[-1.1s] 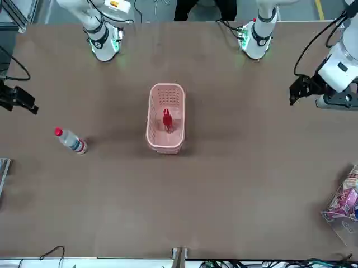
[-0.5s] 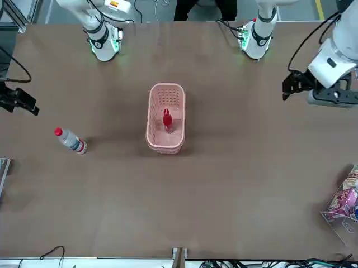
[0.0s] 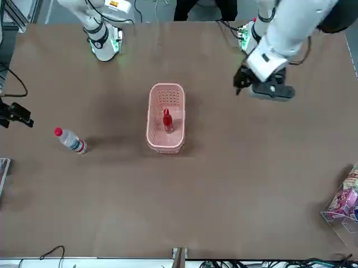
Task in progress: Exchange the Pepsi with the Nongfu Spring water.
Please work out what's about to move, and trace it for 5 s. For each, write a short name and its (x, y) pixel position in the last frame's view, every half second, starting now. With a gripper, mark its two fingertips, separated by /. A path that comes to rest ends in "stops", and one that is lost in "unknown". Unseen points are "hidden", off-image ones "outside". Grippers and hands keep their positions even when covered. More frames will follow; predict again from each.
small red cola bottle: (168, 121) (168, 121) (168, 121) (168, 121) (168, 121) (168, 122) (173, 106) (212, 110) (255, 124) (266, 130) (260, 136)
clear water bottle with red cap: (72, 141) (72, 141) (72, 141) (72, 141) (72, 141) (72, 141) (72, 141) (73, 138) (83, 131) (114, 119) (155, 104)
left gripper: (31, 126)/(7, 127) (52, 135)/(31, 137) (65, 137)/(47, 140) (67, 136)/(49, 138) (68, 136)/(51, 137) (69, 137)/(55, 139) (67, 137)/(57, 139) (68, 134)/(59, 137) (79, 128)/(69, 131) (113, 115)/(103, 118) (158, 97)/(148, 100)
right gripper: (237, 94)/(261, 93) (187, 102)/(210, 101) (162, 111)/(182, 111) (160, 114)/(178, 113) (161, 114)/(176, 114) (163, 114)/(172, 114) (168, 95)/(178, 95) (208, 99)/(217, 100) (255, 116)/(263, 118) (268, 123)/(275, 126) (260, 128)/(267, 131)

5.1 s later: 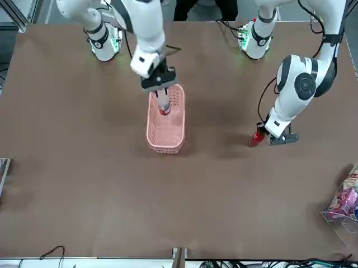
clear water bottle with red cap: (163, 100) (167, 109) (171, 118) stops
left gripper: (167, 94)/(157, 96) (172, 103)/(161, 104) (177, 112)/(166, 112) (176, 113)/(164, 114) (175, 115)/(163, 115) (177, 114)/(157, 117) (162, 120)/(140, 122) (90, 146)/(64, 148) (59, 130)/(33, 131) (42, 102)/(17, 102) (36, 104)/(10, 102)
right gripper: (259, 130)/(266, 132) (261, 129)/(269, 132) (262, 129)/(272, 131) (277, 114)/(294, 115) (291, 99)/(315, 100) (295, 94)/(322, 94) (296, 96)/(322, 95) (296, 96)/(323, 96) (295, 98)/(321, 98) stops

